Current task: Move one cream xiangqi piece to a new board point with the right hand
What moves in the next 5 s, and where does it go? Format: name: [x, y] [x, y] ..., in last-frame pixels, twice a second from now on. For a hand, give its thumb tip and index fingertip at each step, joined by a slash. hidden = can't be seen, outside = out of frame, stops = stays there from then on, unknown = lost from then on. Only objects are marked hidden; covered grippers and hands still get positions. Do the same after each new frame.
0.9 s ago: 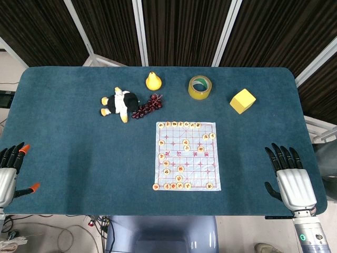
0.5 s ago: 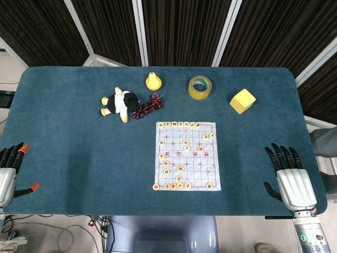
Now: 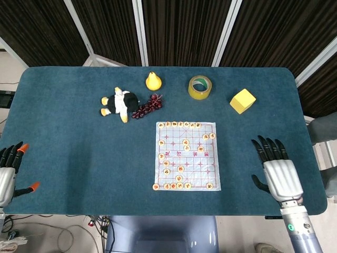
right robot hand: [253, 176]/[252, 140] [212, 162]/[207, 128] [178, 163]/[172, 140] [173, 166]/[168, 148] [164, 164]/[161, 150] [162, 164]/[160, 150] [160, 162]/[158, 150] [161, 161]/[160, 150] stops

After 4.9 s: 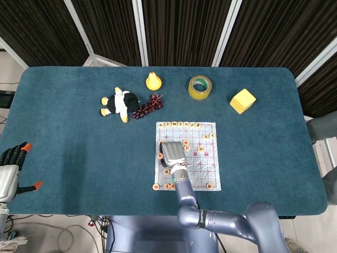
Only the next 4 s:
cream xiangqi piece: [160, 156] [160, 152] stops
right robot hand: [161, 159]/[161, 152] [162, 155]/[162, 148] [160, 154]/[160, 147] [159, 153]/[159, 145] [160, 153]/[160, 145] [161, 153]/[161, 144] [162, 153]/[161, 140] [182, 157]/[178, 136] [221, 168]/[215, 135]

